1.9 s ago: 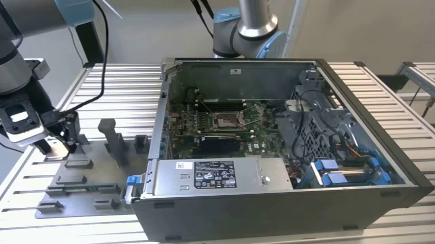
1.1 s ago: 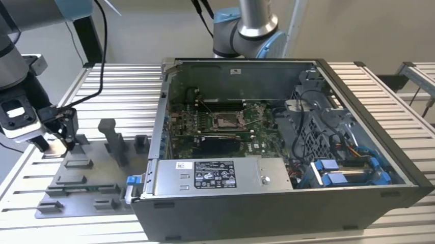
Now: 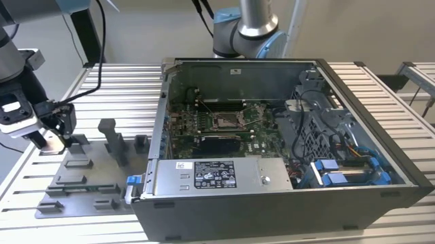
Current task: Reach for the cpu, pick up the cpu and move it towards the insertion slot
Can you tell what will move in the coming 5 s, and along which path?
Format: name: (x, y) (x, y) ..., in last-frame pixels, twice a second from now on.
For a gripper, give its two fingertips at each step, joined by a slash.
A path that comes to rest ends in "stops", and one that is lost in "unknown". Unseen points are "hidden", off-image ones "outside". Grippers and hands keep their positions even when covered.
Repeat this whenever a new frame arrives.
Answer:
square silver CPU: (52, 144) (51, 142) (50, 141) (49, 140) (48, 139) (46, 137) (45, 136) (44, 134) (43, 134) (42, 132) (40, 130)
gripper: (61, 144)/(61, 144) (60, 143)/(60, 143) (59, 142)/(59, 142) (58, 140)/(58, 140) (57, 139)/(57, 139) (56, 137)/(56, 137) (55, 136)/(55, 136) (54, 134)/(54, 134) (53, 132)/(53, 132) (52, 131)/(52, 131) (51, 129)/(51, 129)

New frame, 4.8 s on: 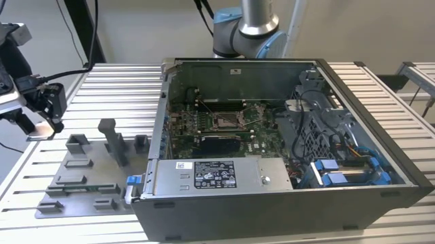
square silver CPU: (41, 131) (40, 129) (39, 128) (38, 127) (37, 126) (37, 125) (35, 124) (34, 123) (33, 121) stops
gripper: (51, 130)/(51, 130) (50, 128)/(50, 128) (49, 127)/(49, 127) (48, 125)/(48, 125) (48, 125)/(48, 125) (47, 125)/(47, 125) (46, 123)/(46, 123) (45, 122)/(45, 122) (44, 120)/(44, 120) stops

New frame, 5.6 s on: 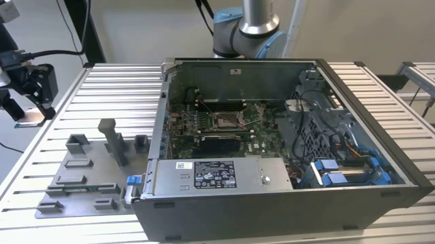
square silver CPU: (30, 118) (29, 117) (28, 115) (27, 114) (26, 112) (24, 109) (21, 106) (19, 103) (21, 102) (27, 101) (33, 101)
gripper: (42, 116)/(42, 116) (41, 115)/(41, 115) (40, 114)/(40, 114) (39, 113)/(39, 113) (38, 111)/(38, 111) (36, 108)/(36, 108) (33, 104)/(33, 104) (31, 101)/(31, 101) (30, 100)/(30, 100) (34, 100)/(34, 100) (42, 100)/(42, 100)

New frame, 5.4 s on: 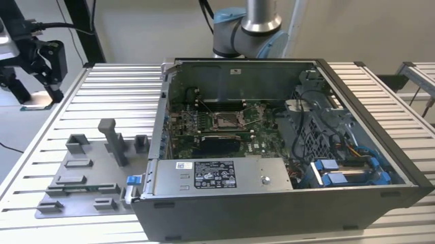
square silver CPU: (37, 101) (45, 101) (53, 101) (63, 100) (71, 100) (80, 99) (88, 99) (96, 99) (103, 99) (111, 98) (118, 98)
gripper: (49, 100)/(49, 100) (57, 100)/(57, 100) (65, 99)/(65, 99) (73, 99)/(73, 99) (81, 99)/(81, 99) (90, 99)/(90, 99) (98, 99)/(98, 99) (105, 98)/(105, 98) (112, 98)/(112, 98) (119, 98)/(119, 98) (126, 98)/(126, 98)

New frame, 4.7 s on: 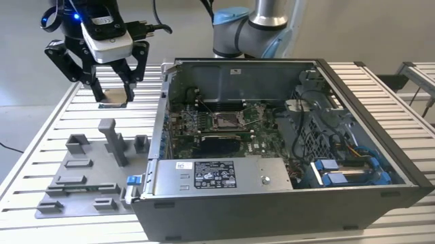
square silver CPU: (113, 98) (121, 98) (129, 98) (137, 98) (144, 97) (152, 97) (160, 97) (167, 97) (174, 96) (180, 96) (187, 96)
gripper: (122, 98)/(122, 98) (130, 98)/(130, 98) (137, 98)/(137, 98) (144, 97)/(144, 97) (152, 97)/(152, 97) (158, 97)/(158, 97) (166, 97)/(166, 97) (173, 97)/(173, 97) (179, 97)/(179, 97) (186, 96)/(186, 96) (192, 96)/(192, 96)

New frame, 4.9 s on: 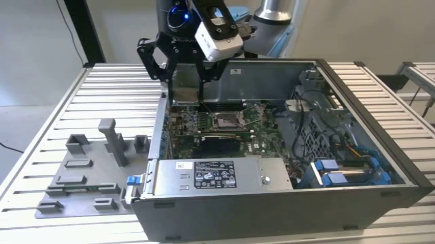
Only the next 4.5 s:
square silver CPU: (186, 96) (191, 96) (196, 96) (201, 96) (207, 96) (213, 96) (219, 96) (226, 96) (235, 96) (239, 95)
gripper: (190, 96)/(190, 96) (196, 96)/(196, 96) (201, 96)/(201, 96) (205, 96)/(205, 96) (210, 96)/(210, 96) (215, 96)/(215, 96) (221, 95)/(221, 95) (228, 95)/(228, 95) (237, 95)/(237, 95) (244, 95)/(244, 95)

